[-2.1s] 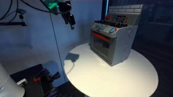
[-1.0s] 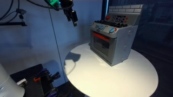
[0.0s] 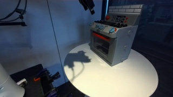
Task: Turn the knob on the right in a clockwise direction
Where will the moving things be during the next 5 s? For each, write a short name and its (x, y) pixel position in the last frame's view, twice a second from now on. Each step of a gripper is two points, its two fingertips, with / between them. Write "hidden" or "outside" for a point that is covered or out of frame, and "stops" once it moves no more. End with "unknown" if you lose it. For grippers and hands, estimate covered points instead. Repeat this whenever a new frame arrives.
gripper: (93, 14)/(87, 11) (101, 18)/(95, 14) (105, 22)/(99, 18) (105, 22)/(99, 18) (107, 28)/(102, 23) (110, 30)/(105, 25) (113, 29)/(107, 25) (113, 30)/(108, 25) (113, 30)/(108, 26) (113, 30)/(109, 27) (113, 30)/(110, 27)

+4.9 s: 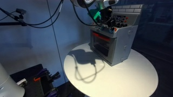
gripper: (113, 30)/(110, 27) (113, 30)/(112, 28) (113, 29)/(112, 28) (113, 29)/(113, 28) (113, 29)/(113, 28) (113, 29)/(113, 28) (112, 29)/(112, 28) (112, 29)/(112, 28) (110, 27)/(111, 20) (105, 26)/(106, 17) (99, 28)/(99, 21)

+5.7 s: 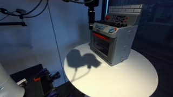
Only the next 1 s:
gripper: (91, 29)/(90, 24) (88, 28)/(87, 24) (83, 28)/(81, 25)

